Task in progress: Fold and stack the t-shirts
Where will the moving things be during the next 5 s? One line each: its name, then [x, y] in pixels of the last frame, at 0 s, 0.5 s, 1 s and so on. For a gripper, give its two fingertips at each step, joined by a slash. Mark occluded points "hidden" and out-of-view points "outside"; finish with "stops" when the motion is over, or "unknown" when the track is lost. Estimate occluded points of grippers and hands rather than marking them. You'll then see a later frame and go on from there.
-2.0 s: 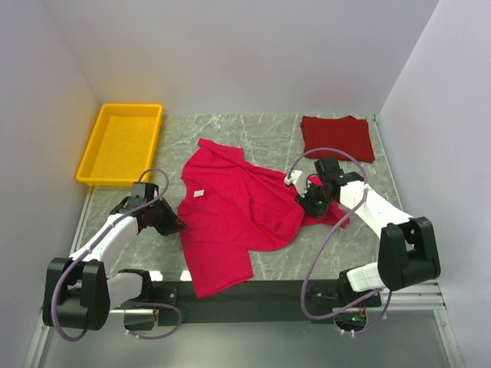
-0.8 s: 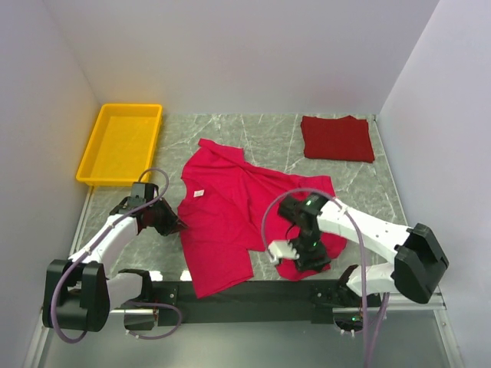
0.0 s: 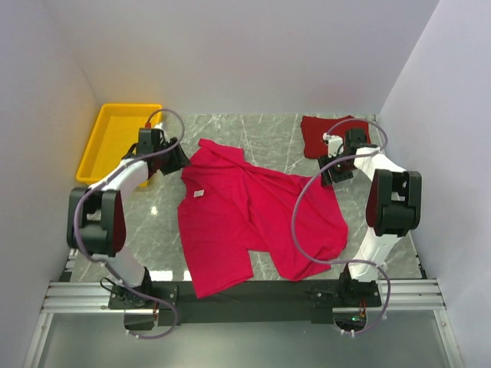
bright pink-red t-shirt: [252, 218] [252, 218] [252, 218] [248, 202] [246, 188] [246, 188] [247, 188] [247, 188] [248, 197] [249, 202] [249, 203]
robot's left gripper: [180, 168]/[191, 163] [185, 162]/[194, 159] [194, 163]/[194, 163] [175, 142]/[175, 142] [173, 136]/[179, 133] [159, 144]/[171, 139] [167, 226]/[177, 215] [171, 215]/[171, 215] [168, 224]/[168, 224] [160, 232]/[165, 226] [157, 183]/[171, 171]
robot's right gripper: [321, 185]/[333, 182] [321, 179]/[330, 177] [325, 176]/[325, 176] [334, 148]/[334, 148] [335, 133]/[344, 132] [327, 201]/[333, 190] [327, 249]/[328, 236] [324, 248]/[324, 245] [338, 248]/[338, 248] [355, 254]/[354, 245] [340, 187]/[347, 181]

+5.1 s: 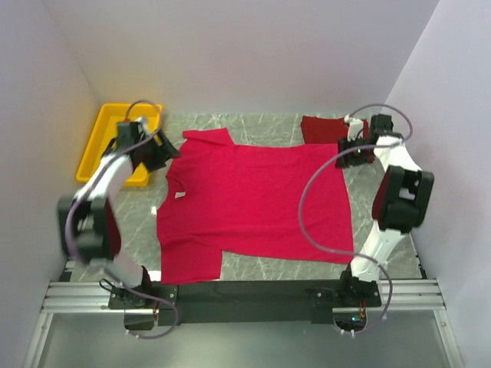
robot's left gripper: [166, 164]/[180, 154] [174, 142]/[188, 137] [176, 143]/[189, 138] [176, 148]/[190, 142] [177, 149]/[190, 143] [177, 149]/[190, 144] [175, 141]/[189, 137] [178, 145]/[191, 142] [188, 144]/[193, 143] [187, 141]/[187, 141] [169, 116]/[169, 116]
robot's right gripper: [336, 166]/[344, 164] [335, 140]/[343, 141] [335, 142]/[344, 144] [334, 144]/[341, 145] [333, 145]/[337, 146] [332, 145]/[336, 146] [333, 145]/[333, 145] [333, 145]/[333, 145] [333, 145]/[333, 145] [334, 141]/[334, 141] [339, 135]/[339, 135]

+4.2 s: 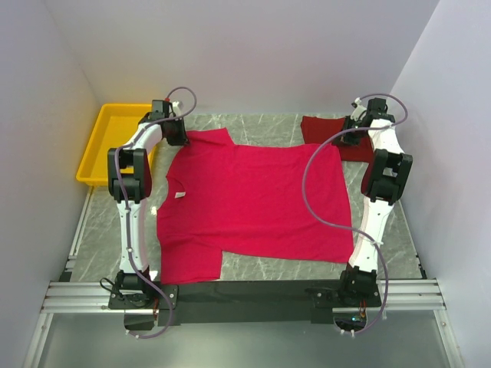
bright pink-red t-shirt: [249, 203] [248, 198] [246, 193] [245, 188] [248, 131] [247, 144] [247, 190] [244, 221] [246, 213] [246, 208] [246, 208]
robot's left gripper: [190, 144]/[190, 144] [178, 124]/[178, 124] [171, 126]/[171, 126] [164, 118]/[164, 118] [108, 73]/[108, 73] [42, 67]/[42, 67] [113, 99]/[113, 99] [179, 149]/[179, 149] [183, 135]/[183, 135] [185, 134]/[185, 134] [182, 139]/[182, 139]
robot's right gripper: [333, 145]/[333, 145] [341, 131]/[341, 131] [334, 147]/[334, 147] [343, 126]/[343, 126] [399, 61]/[399, 61] [442, 56]/[442, 56] [387, 107]/[387, 107] [340, 167]/[340, 167] [341, 154]/[341, 154] [341, 149]/[341, 149] [339, 151]/[339, 151]

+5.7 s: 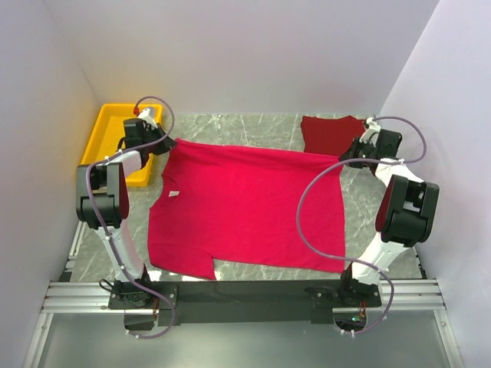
robot's left gripper: [175, 143]/[175, 143] [173, 148]/[173, 148] [173, 152]/[173, 152] [169, 152]/[169, 152] [170, 155]/[170, 155] [170, 158]/[170, 158] [164, 159]/[171, 158] [163, 148]/[173, 146] [177, 146]/[187, 143] [180, 152]/[190, 149] [185, 153]/[187, 153]
robot's right gripper: [340, 158]/[340, 158] [341, 162]/[341, 162] [341, 166]/[341, 166] [341, 170]/[341, 170] [341, 169]/[341, 169] [341, 168]/[341, 168] [340, 173]/[346, 174] [337, 171]/[349, 171] [333, 171]/[345, 171] stops

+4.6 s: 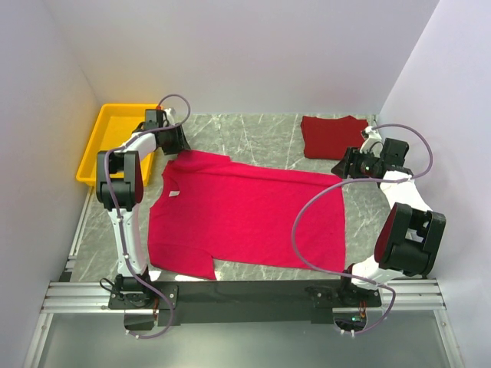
robot's left gripper: [181, 152]/[190, 149] [186, 153]/[186, 153] [176, 147]/[184, 146] [175, 156]/[182, 155] [177, 159]/[182, 158] [182, 167]/[182, 167] [174, 168]/[179, 168] [164, 162]/[175, 159] [170, 159]/[180, 155] [177, 158]/[182, 156] [182, 157]/[182, 157]

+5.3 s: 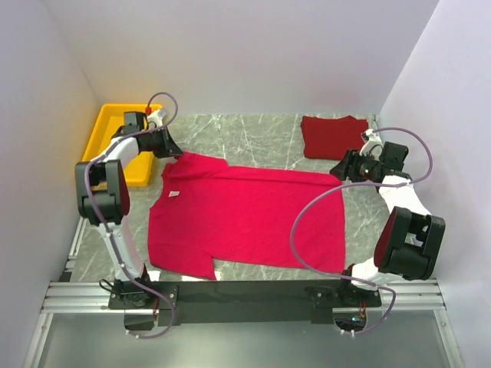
robot's left gripper: [183, 153]/[183, 153] [185, 169]/[185, 169] [185, 185]/[185, 185] [174, 192]/[174, 192] [170, 193]/[170, 193] [149, 182]/[167, 178] [168, 180]/[180, 175] [182, 188]/[191, 186] [186, 193]/[193, 193] [186, 182]/[197, 182] [193, 187]/[201, 187]

